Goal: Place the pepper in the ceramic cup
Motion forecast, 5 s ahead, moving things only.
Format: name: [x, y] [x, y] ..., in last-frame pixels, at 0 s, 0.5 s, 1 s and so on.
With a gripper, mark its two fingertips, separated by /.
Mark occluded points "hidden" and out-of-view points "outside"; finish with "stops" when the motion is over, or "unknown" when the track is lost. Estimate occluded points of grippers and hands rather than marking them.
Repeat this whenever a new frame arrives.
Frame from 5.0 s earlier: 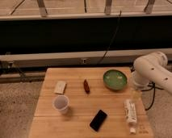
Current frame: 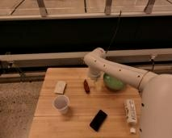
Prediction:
robot's right gripper: [98, 89]/[88, 77] [96, 89]/[86, 78] [95, 90]/[84, 79] [94, 90]/[84, 80] [94, 91]/[83, 80] [95, 90]/[84, 80] [96, 90]/[84, 81] [96, 90]/[84, 81] stops

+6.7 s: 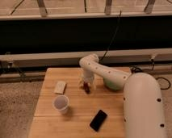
dark red pepper: [87, 87] [87, 87] [88, 88] [89, 86] [90, 84] [88, 84] [86, 84] [83, 85] [77, 87] [73, 88] [69, 90]
robot's right gripper: [93, 88]/[78, 84] [94, 88]/[80, 84] [91, 88]/[85, 86] [89, 87]/[87, 86] [89, 83]/[88, 83] [90, 82]/[88, 82] [88, 82]/[86, 82] [85, 83]/[83, 83] [78, 84]/[76, 84] [72, 86]/[70, 86] [68, 87]/[66, 87]

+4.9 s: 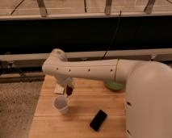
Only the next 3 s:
dark red pepper: [70, 90] [67, 91] [64, 93] [63, 94] [62, 95] stops
robot's right gripper: [69, 87]/[67, 87] [65, 89]/[63, 89] [63, 90]/[61, 91] [62, 91]/[60, 92] [62, 92]/[60, 93] [64, 92]/[58, 94] [68, 92]/[54, 95]

